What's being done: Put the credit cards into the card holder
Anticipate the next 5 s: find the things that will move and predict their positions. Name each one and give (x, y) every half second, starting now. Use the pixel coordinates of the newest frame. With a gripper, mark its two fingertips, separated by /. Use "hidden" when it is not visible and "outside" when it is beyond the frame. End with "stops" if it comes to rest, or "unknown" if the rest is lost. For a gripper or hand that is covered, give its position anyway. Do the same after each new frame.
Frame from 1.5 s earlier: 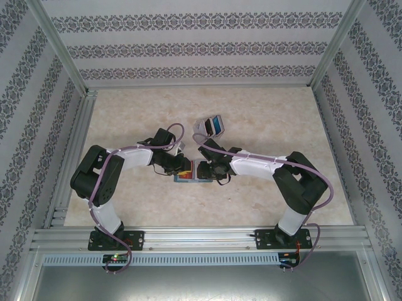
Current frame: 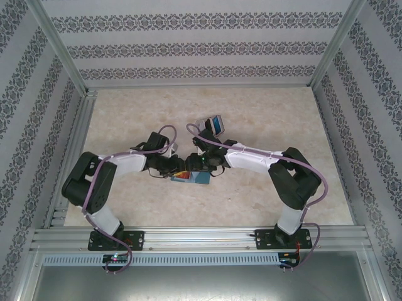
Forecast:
robot's left gripper: (184, 172)/(187, 170) (165, 166)/(168, 164) (163, 166)/(166, 163) (163, 166)/(166, 164) (163, 155)/(167, 152) (170, 136)/(175, 133) (185, 130)/(190, 126) (194, 137)/(199, 133) stops
robot's right gripper: (189, 168)/(197, 168) (183, 167)/(193, 168) (178, 166)/(191, 167) (182, 170)/(196, 170) (195, 167)/(210, 168) (210, 129)/(224, 132) (218, 119)/(231, 122) (208, 120)/(219, 123) (206, 121)/(218, 124) (206, 119)/(217, 121) (209, 120)/(221, 121)

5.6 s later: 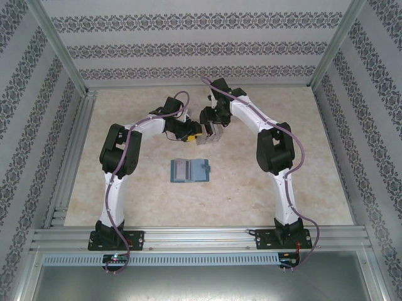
red credit card: hidden hidden (217, 124) (218, 124) (218, 123) (223, 120) (224, 118) (213, 130) (205, 144) (199, 158) (195, 169)
robot's left gripper: (197, 138)/(202, 134) (197, 137)/(203, 134) (198, 138)/(203, 134) (198, 138)/(203, 134) (198, 138)/(203, 134) (197, 136)/(203, 133) (192, 125)/(198, 122) (175, 140)/(182, 137) (164, 156)/(171, 153) (169, 161)/(175, 158) (170, 165)/(175, 162)
robot's right gripper: (204, 123)/(216, 123) (204, 121)/(216, 122) (205, 120)/(216, 121) (212, 121)/(217, 121) (219, 119)/(219, 119) (224, 116)/(225, 116) (227, 111)/(228, 111) (217, 126)/(217, 126) (205, 141)/(205, 142) (199, 165)/(200, 165) (199, 165)/(199, 165)

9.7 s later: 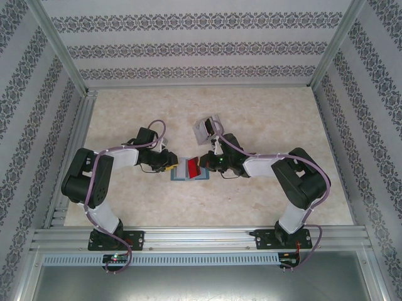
blue card holder wallet: (190, 169) (190, 169) (189, 168) (188, 167) (187, 167) (186, 167) (185, 167) (187, 165) (189, 162) stops
red credit card: (194, 167) (192, 167) (188, 167) (184, 167) (181, 168) (181, 170) (182, 172) (190, 168) (194, 163) stops
robot's left gripper: (176, 166)/(179, 164) (177, 166)/(179, 164) (176, 166)/(178, 165) (175, 166)/(176, 165) (171, 158)/(175, 156) (175, 148)/(179, 146) (170, 168)/(173, 166) (179, 177)/(182, 176) (187, 175)/(191, 173) (188, 166)/(193, 164) (186, 137)/(192, 136)
robot's right gripper: (199, 164)/(199, 164) (197, 164)/(198, 164) (193, 164)/(193, 164) (187, 163)/(187, 163) (187, 157)/(192, 158) (202, 170)/(208, 170) (194, 172)/(199, 172) (177, 150)/(181, 151) (182, 142)/(189, 143) (211, 126)/(220, 127) (221, 121)/(231, 121)

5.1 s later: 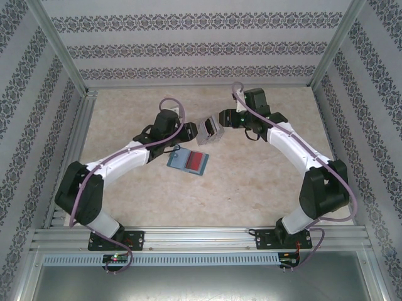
robot's left gripper: (188, 131)/(196, 129) (194, 121)/(202, 120) (186, 122)/(193, 120) (190, 123)/(196, 121) (191, 128)/(197, 125) stops
robot's right gripper: (221, 118)/(231, 118) (220, 107)/(231, 108) (223, 111)/(234, 114) (219, 118)/(230, 120) (210, 119)/(221, 121) (206, 119)/(217, 121) (206, 120)/(216, 122) (206, 119)/(216, 120) (208, 119)/(215, 120) (211, 120)/(214, 121) (212, 120)/(213, 120)

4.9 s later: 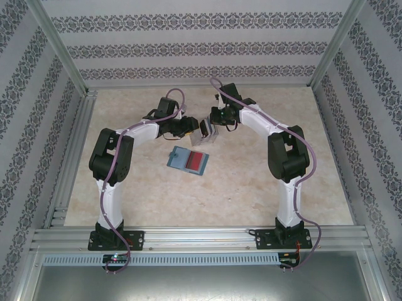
black credit card: (212, 124) (214, 122) (217, 119) (203, 152) (201, 160) (197, 165) (194, 164) stops
robot's left gripper: (193, 131)/(199, 128) (194, 131)/(200, 128) (189, 135)/(194, 132) (181, 135)/(186, 132) (177, 149)/(183, 147) (172, 151)/(178, 149) (168, 162)/(173, 160) (168, 164)/(173, 162) (168, 164)/(172, 163) stops
robot's right gripper: (212, 120)/(214, 121) (214, 119)/(215, 119) (219, 114)/(220, 114) (205, 146)/(206, 146) (203, 162)/(204, 162) (200, 160)/(201, 160) (195, 157)/(195, 157) stops

